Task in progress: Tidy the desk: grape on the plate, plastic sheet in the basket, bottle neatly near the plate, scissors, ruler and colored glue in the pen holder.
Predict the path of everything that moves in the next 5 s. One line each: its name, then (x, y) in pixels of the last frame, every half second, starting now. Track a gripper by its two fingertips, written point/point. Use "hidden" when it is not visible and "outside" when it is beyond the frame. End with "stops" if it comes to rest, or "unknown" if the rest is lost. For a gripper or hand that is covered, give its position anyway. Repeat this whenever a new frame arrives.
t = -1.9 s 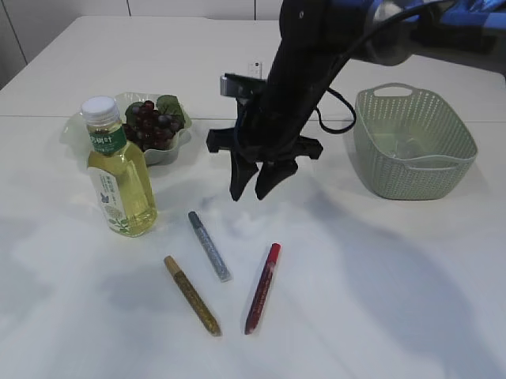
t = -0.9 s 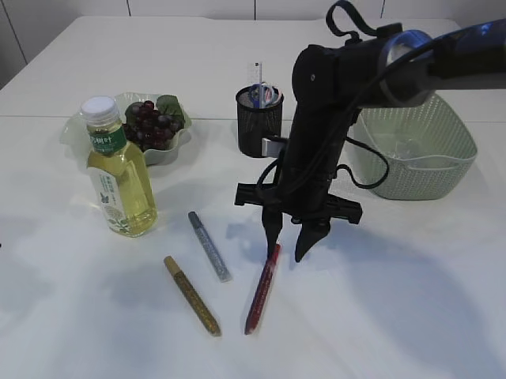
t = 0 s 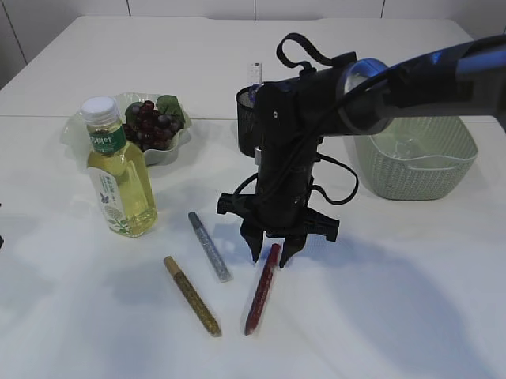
red glitter glue pen: (263, 289) (262, 289) (261, 289) (266, 251) (278, 161) (272, 69) (268, 59) (266, 60) (259, 101) hidden hidden
robot's right gripper: (256, 258)/(280, 263) (257, 265)/(279, 270) (263, 267)/(273, 269) (264, 241)/(273, 243) (270, 148)/(277, 151) (272, 42)/(277, 45) (266, 35)/(271, 37) (262, 36)/(267, 37) (255, 46)/(264, 44) (261, 63)/(278, 64) (231, 112)/(255, 108)

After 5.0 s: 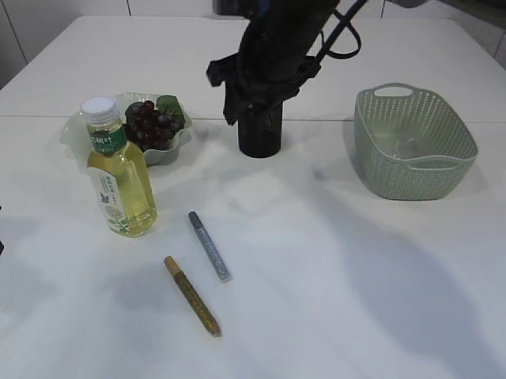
silver glitter glue pen: (210, 246) (210, 246) (210, 246) (210, 246) (210, 246) (210, 246) (192, 211) (237, 141) (257, 82) (256, 55) (258, 76)
robot's left gripper: outside outside outside outside stops
robot's right gripper: (229, 118)/(254, 114) (187, 172)/(214, 162) (200, 216)/(224, 206) (198, 231)/(222, 221) (200, 244)/(223, 233) (202, 247)/(215, 241) (182, 216)/(190, 214) (230, 132)/(237, 133) (254, 72)/(259, 73) (249, 50)/(254, 49) (251, 65)/(255, 64)

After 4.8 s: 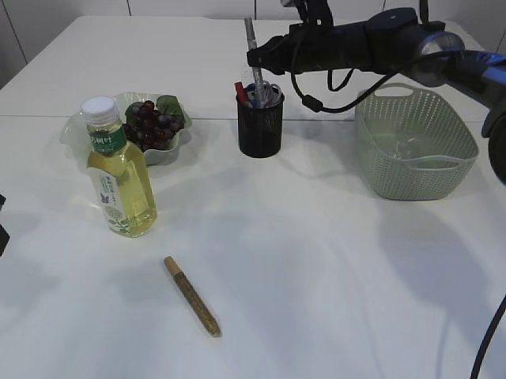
silver glitter glue pen: (255, 63) (263, 96) (267, 116) (267, 116) (267, 116) (267, 116) (267, 116) (267, 116) (267, 116) (267, 116) hidden
gold glitter glue pen: (192, 296) (192, 296) (192, 296) (192, 296) (192, 296) (192, 296) (192, 296) (192, 296) (192, 296) (191, 294) (187, 250)
robot's right gripper: (250, 58)/(255, 57) (245, 68)/(259, 64) (263, 65)/(282, 66) (265, 32)/(290, 31) (209, 61)/(237, 56) (176, 187)/(205, 174) (171, 254)/(198, 239) (172, 290)/(198, 275) (175, 301)/(201, 285) (184, 295)/(193, 290) (173, 258)/(182, 254)

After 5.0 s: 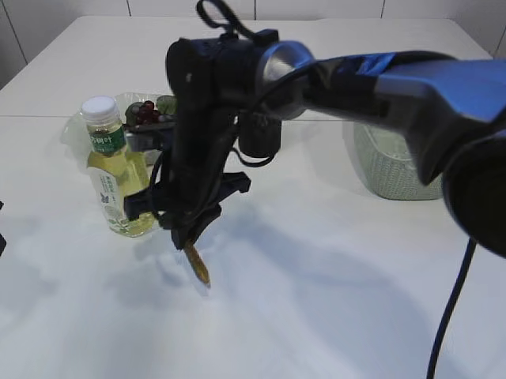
gold glitter glue pen: (187, 246) (212, 165) (237, 84) (252, 46) (254, 80) (254, 113) stops
robot's right gripper: (176, 249)/(185, 246) (226, 168)/(233, 168) (241, 76)/(246, 77) (252, 41)/(257, 40) (251, 56)/(257, 55) (244, 55)/(263, 51) (300, 72)/(321, 72) (382, 79)/(409, 75) (475, 82)/outside outside outside

